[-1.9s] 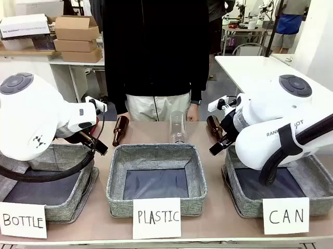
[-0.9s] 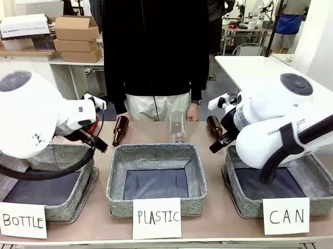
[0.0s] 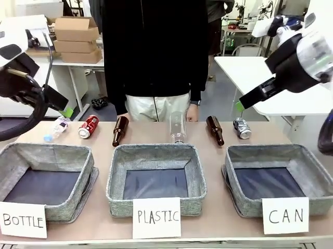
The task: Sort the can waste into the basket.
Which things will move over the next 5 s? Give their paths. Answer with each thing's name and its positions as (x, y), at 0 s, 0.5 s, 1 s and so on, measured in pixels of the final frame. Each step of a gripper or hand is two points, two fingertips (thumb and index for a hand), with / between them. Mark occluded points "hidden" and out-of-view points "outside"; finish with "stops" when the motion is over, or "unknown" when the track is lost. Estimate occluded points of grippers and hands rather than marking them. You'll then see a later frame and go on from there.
large clear plastic bottle: (178, 129) (178, 129) (178, 129) (168, 74) (155, 6) (140, 59) (148, 159) (155, 180) stops
hand on the left: (129, 124)/(125, 129) (129, 123)/(125, 129) (128, 123)/(125, 129) (128, 124)/(124, 129) (127, 124)/(123, 129) (125, 124)/(121, 129) (121, 120)/(117, 125) (119, 119)/(116, 125) (121, 122)/(118, 127) (119, 123)/(116, 128) (117, 123)/(113, 128)
hand on the right: (188, 120)/(191, 124) (184, 113)/(186, 120) (169, 116)/(187, 127) (157, 68)/(174, 73) (145, 9)/(157, 5) (143, 70)/(158, 78) (154, 143)/(155, 158) (157, 136)/(163, 151) (177, 120)/(181, 126) stops
robot's left gripper: (69, 114)/(44, 107) (7, 88)/(10, 105) outside outside outside (14, 87)/(12, 106) (62, 110)/(46, 117) (76, 114)/(60, 117) (92, 118)/(76, 116) (94, 126)/(77, 124) (99, 133)/(85, 133)
robot's right gripper: (263, 94)/(239, 106) (295, 106)/(285, 90) outside outside outside stops

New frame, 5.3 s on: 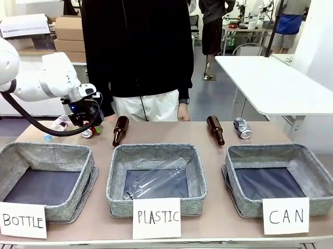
red can: (91, 127) (93, 122) (84, 114) (52, 97) hidden (31, 107) (114, 118) (252, 137) (253, 138) (277, 153) (279, 155)
brown glass bottle: (120, 130) (120, 130) (120, 130) (120, 130) (126, 125) (142, 60) (151, 22) (151, 26) (151, 25) stops
hand on the left: (116, 123)/(112, 129) (122, 123)/(118, 129) (127, 121)/(123, 126) (126, 115)/(121, 121) (133, 117)/(120, 121) (150, 65)/(141, 67) (158, 29)/(154, 29) stops
robot's left gripper: (94, 133)/(93, 133) (95, 132)/(92, 132) (94, 129)/(91, 129) (58, 110)/(54, 112) outside outside (138, 153)/(138, 150) (245, 157)/(244, 151) (249, 158)/(248, 153) (275, 166)/(274, 161) (275, 175)/(272, 153)

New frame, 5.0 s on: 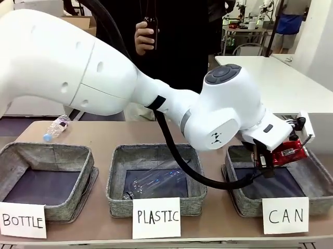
red can: (279, 155) (277, 163) (266, 171) stops
brown glass bottle: (150, 23) (149, 23) (149, 23) (148, 22) (145, 21) (109, 64) (60, 154) (51, 178) (53, 182) (55, 185) (55, 185)
hand on the left: (159, 30)/(154, 31) (158, 30)/(153, 31) (158, 30)/(153, 31) (157, 30)/(152, 30) (154, 28)/(148, 29) (119, 63)/(102, 70) (70, 151)/(50, 153) (82, 154)/(67, 156) (110, 134)/(101, 138) (123, 122)/(118, 128) (118, 124)/(113, 130)
hand on the right: outside outside outside (183, 121)/(186, 125) (182, 121)/(185, 125) (183, 120)/(186, 124) (184, 119)/(187, 122) (182, 119)/(185, 123) (178, 120)/(182, 124) (176, 120)/(179, 124) (175, 119)/(178, 124)
robot's left gripper: (275, 175)/(272, 153) (276, 176)/(273, 156) (273, 177)/(270, 151) (204, 134)/(194, 117) (80, 99)/(70, 96) (22, 94)/(21, 108) (28, 93)/(25, 106) stops
robot's right gripper: outside outside outside outside outside outside outside outside outside/(322, 86) outside/(304, 105) (286, 102)/(263, 105)

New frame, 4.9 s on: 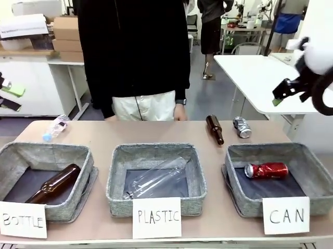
black and silver can: (242, 128) (242, 128) (242, 128) (242, 128) (243, 128) (243, 129) (243, 129) (262, 110) (289, 126) (299, 141) (294, 162)
small plastic bottle with blue cap: (57, 128) (57, 128) (57, 128) (57, 128) (85, 89) (132, 24) (131, 46) (125, 170) (129, 177) stops
hand on the left: (117, 125)/(112, 130) (121, 124)/(116, 129) (129, 123)/(123, 129) (77, 125)/(56, 123) (94, 89)/(78, 88) (140, 20)/(133, 23) (137, 45)/(129, 49) (138, 165)/(114, 169) (139, 144)/(128, 150) (131, 105)/(127, 110) (120, 123)/(116, 128)
hand on the right: (175, 119)/(178, 123) (175, 120)/(178, 124) (179, 120)/(183, 124) (179, 120)/(182, 124) (179, 120)/(182, 125) (179, 120)/(183, 125) (181, 120)/(184, 125) (185, 119)/(188, 123) (183, 119)/(186, 123) (176, 121)/(180, 125) (174, 120)/(178, 125)
robot's right gripper: (299, 102)/(274, 104) (261, 113)/(242, 115) (258, 117)/(240, 119) (253, 128)/(236, 128) (244, 131)/(241, 131) (247, 131)/(239, 131) (247, 131)/(239, 131) (265, 112)/(256, 112) (298, 138)/(290, 138) (300, 144)/(291, 144) (305, 147)/(291, 146)

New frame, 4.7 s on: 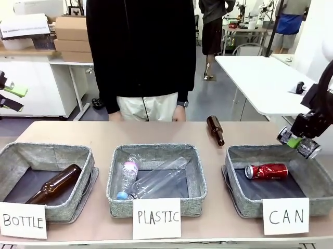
black and silver can: (299, 143) (290, 174) (284, 193) stops
brown glass bottle: (215, 130) (215, 130) (215, 130) (215, 130) (195, 104) (153, 49) (146, 27) (118, 26) (56, 111) (27, 169) (31, 178)
hand on the left: (122, 122)/(118, 127) (119, 124)/(115, 129) (119, 125)/(115, 130) (124, 124)/(120, 129) (129, 124)/(125, 129) (130, 110)/(127, 116) (138, 42)/(142, 51) (123, 24)/(122, 37) (63, 111)/(48, 115) (53, 153)/(36, 152) (90, 135)/(80, 137)
hand on the right: (173, 120)/(177, 125) (175, 120)/(179, 125) (176, 119)/(180, 123) (188, 122)/(198, 125) (189, 103)/(200, 108) (157, 46)/(152, 57) (151, 20)/(145, 32) (158, 62)/(157, 72) (177, 109)/(180, 115) (182, 118)/(186, 122) (178, 119)/(182, 123)
robot's right gripper: (306, 144)/(289, 143) (307, 146)/(292, 145) (298, 133)/(286, 126) (298, 100)/(304, 77) (297, 106)/(298, 87) stops

